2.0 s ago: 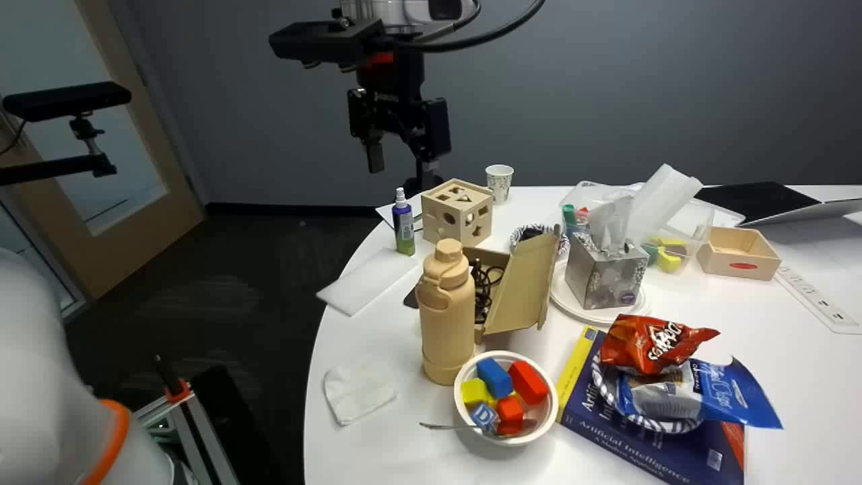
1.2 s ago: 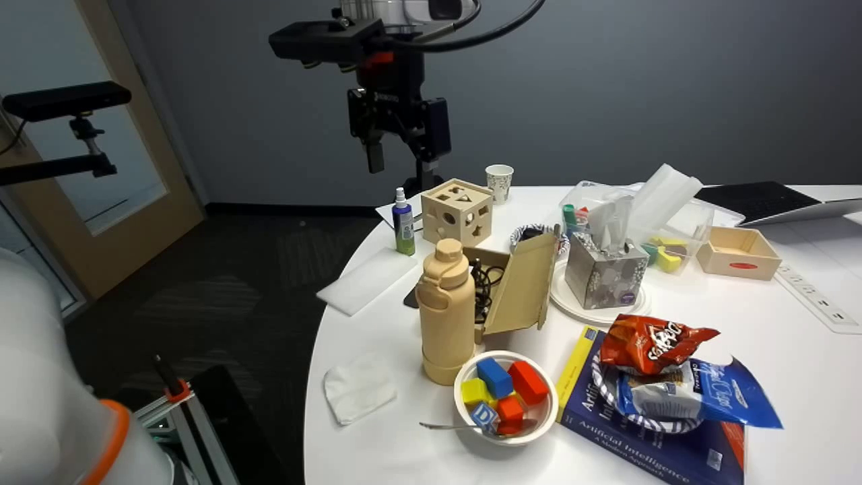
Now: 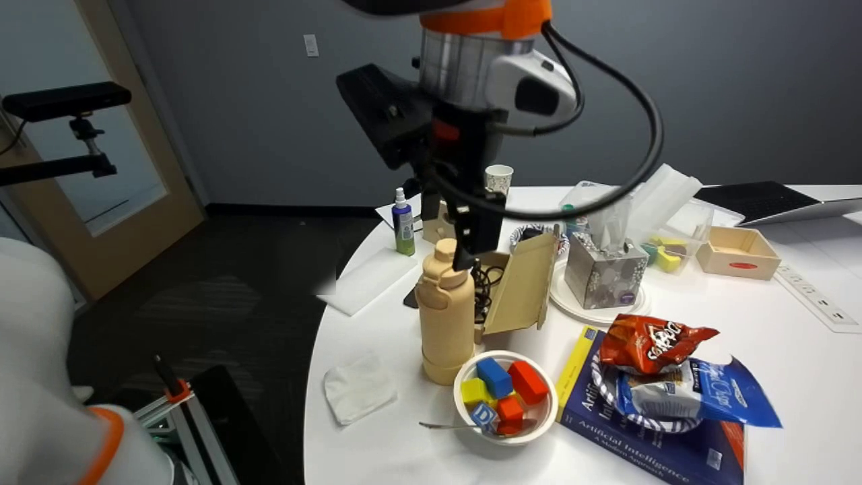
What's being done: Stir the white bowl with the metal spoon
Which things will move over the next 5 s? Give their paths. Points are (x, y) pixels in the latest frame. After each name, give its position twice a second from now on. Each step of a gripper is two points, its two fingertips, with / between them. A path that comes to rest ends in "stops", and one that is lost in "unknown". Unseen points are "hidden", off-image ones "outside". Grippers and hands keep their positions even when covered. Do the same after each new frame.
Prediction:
metal spoon: (473, 426) (473, 426) (473, 426) (473, 426) (473, 426) (473, 426) (473, 426) (473, 426) (475, 427) (483, 432) (492, 430)
white bowl: (505, 400) (505, 400) (505, 400) (505, 400) (505, 400) (505, 400) hidden hidden hidden (537, 447) (541, 446)
long red block: (528, 381) (528, 381) (528, 381) (528, 381) hidden hidden hidden hidden hidden hidden (578, 439)
gripper: (462, 270)/(431, 224) (442, 360)/(437, 299) (489, 393)/(493, 328) (468, 452)/(482, 380) (427, 465)/(449, 393) (431, 450)/(457, 383) (430, 467)/(459, 398) (427, 465)/(456, 397) (433, 451)/(450, 412) (443, 433)/(446, 424) (450, 418)/(451, 415)

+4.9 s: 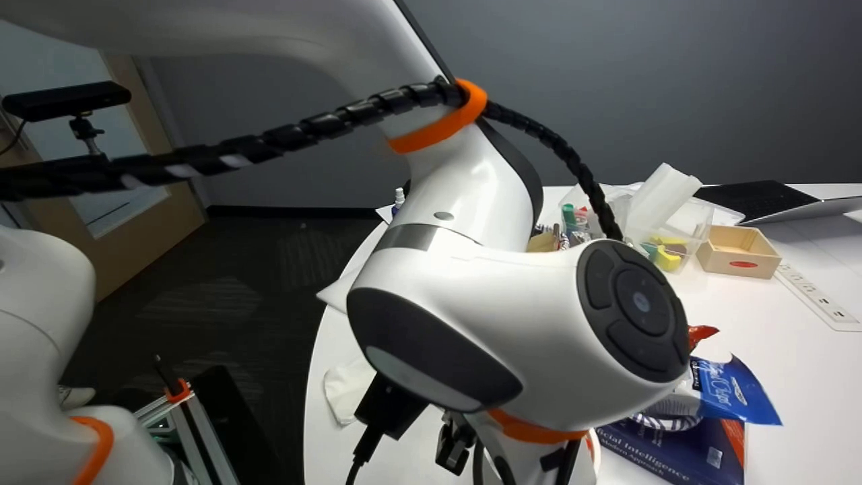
metal spoon: (489, 432) (501, 422) (501, 405) (497, 396) (496, 391) (492, 387) (494, 390) (497, 394) (501, 398) (491, 401) (504, 387)
white bowl: (541, 447) (539, 441) (522, 427) (510, 417) (512, 422) (509, 413) (512, 414) (517, 418) (522, 422) (513, 427) (540, 438)
yellow block: hidden (506, 420) (491, 412) (479, 404) (481, 409) (478, 400) (483, 396) (491, 393) (499, 391) (497, 391) (516, 412)
blue block: hidden (529, 412) (514, 403) (504, 391) (506, 394) (503, 385) (510, 386) (521, 389) (531, 393) (526, 397) (549, 409)
long red block: (578, 439) hidden (539, 399) (532, 396) (536, 402) (532, 394) (535, 403) (541, 418) (546, 432) (536, 438) (570, 451)
red cube block: hidden (547, 445) (534, 437) (520, 435) (521, 442) (517, 432) (516, 433) (517, 438) (517, 443) (505, 443) (542, 459)
blue letter block: hidden (519, 450) (512, 444) (499, 436) (499, 438) (495, 429) (496, 427) (499, 426) (502, 426) (491, 423) (521, 442)
gripper: (449, 421)/(450, 419) (460, 398)/(461, 396) (465, 368)/(465, 366) (449, 364)/(450, 362) (458, 372)/(458, 370) (458, 356)/(459, 354) (436, 361)/(437, 360) (467, 380)/(468, 379) (468, 358)/(469, 356) (453, 354)/(454, 353) (480, 372)/(481, 370)

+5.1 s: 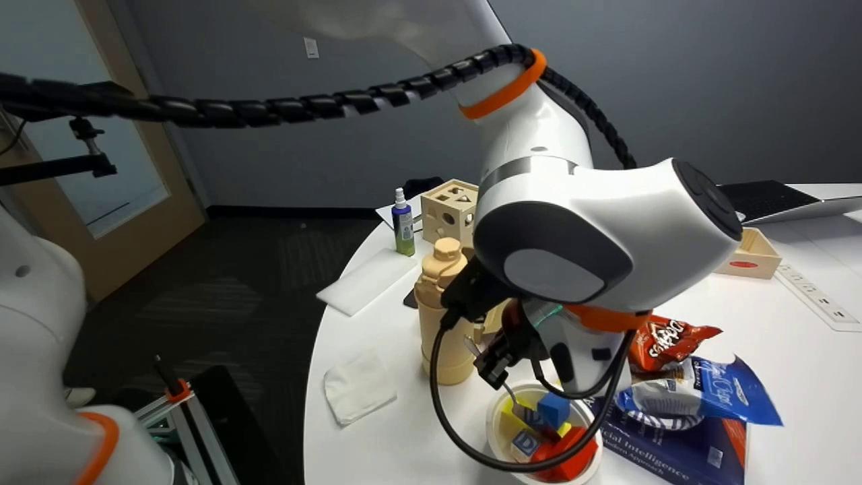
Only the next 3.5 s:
metal spoon: (506, 385) (502, 383) (498, 381) (494, 380) hidden hidden hidden (470, 418)
white bowl: (544, 439) (536, 423) (528, 406) (521, 393) stops
yellow block: (519, 415) (511, 401) (504, 387) (498, 376) hidden hidden hidden hidden
blue block: (552, 411) (543, 399) (533, 388) (525, 379) hidden hidden hidden hidden
long red block: (575, 453) (563, 437) (551, 421) (541, 408) hidden hidden hidden hidden
red cube block: (547, 461) (537, 445) (527, 430) (518, 417) stops
blue letter block: (525, 445) (516, 429) (507, 414) (500, 401) hidden hidden hidden hidden
gripper: (479, 369)/(480, 367) (457, 325)/(458, 324) (458, 338)/(460, 336) (453, 352)/(453, 350) (448, 372)/(448, 370) (449, 380)/(449, 377) (450, 390)/(451, 372) (460, 413)/(462, 357)

